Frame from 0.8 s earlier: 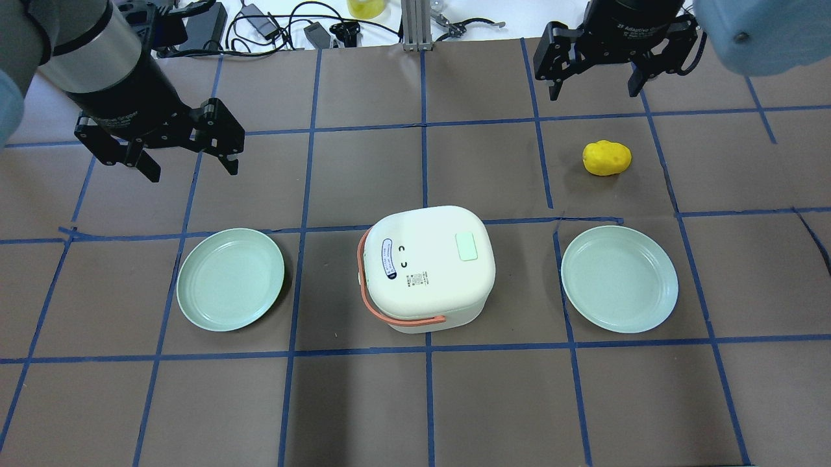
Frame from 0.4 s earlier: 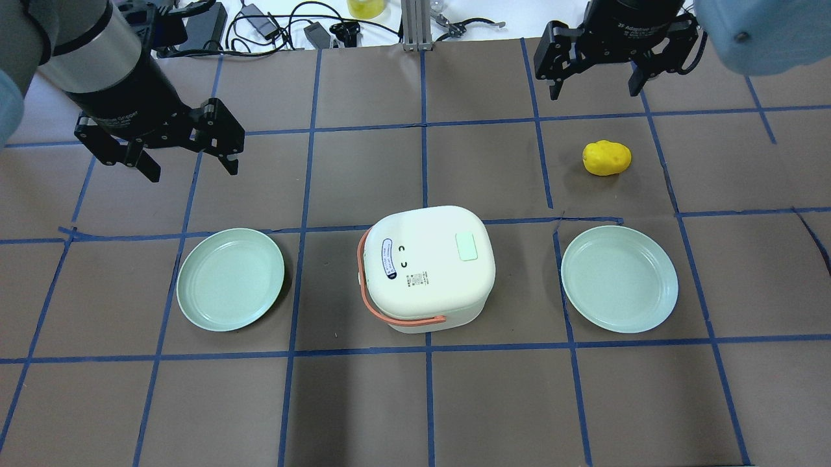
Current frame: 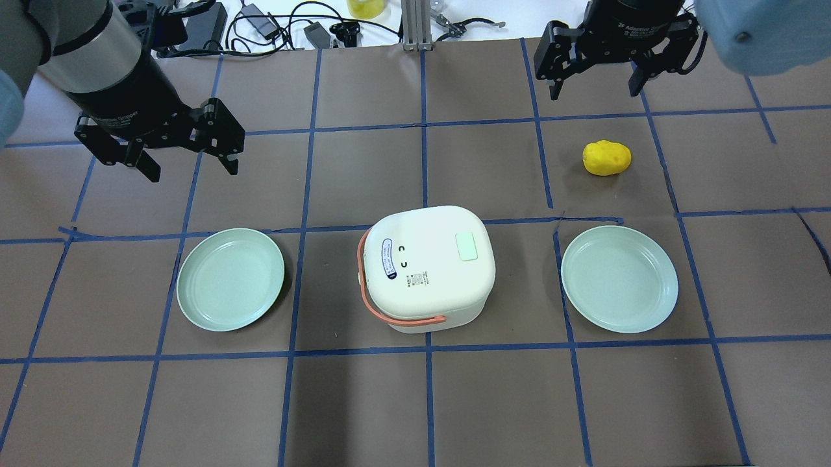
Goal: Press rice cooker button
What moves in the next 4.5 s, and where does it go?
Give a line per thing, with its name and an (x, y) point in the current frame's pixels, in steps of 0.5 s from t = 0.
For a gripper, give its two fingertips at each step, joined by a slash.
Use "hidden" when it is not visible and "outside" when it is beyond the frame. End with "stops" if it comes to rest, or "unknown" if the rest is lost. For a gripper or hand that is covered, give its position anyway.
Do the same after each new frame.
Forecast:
white rice cooker lid: (430, 261) (430, 261) (430, 261) (430, 261) (430, 261) (430, 261) (430, 261) (413, 255) (386, 247) (369, 241)
robot's right gripper: (556, 92)/(630, 89) (558, 95)/(623, 92) (562, 110)/(596, 109) (517, 176)/(522, 175) (484, 213)/(487, 213) (468, 241)/(471, 241) (468, 249)/(471, 249) (467, 222)/(485, 219) (498, 140)/(560, 134) (553, 87)/(625, 81)

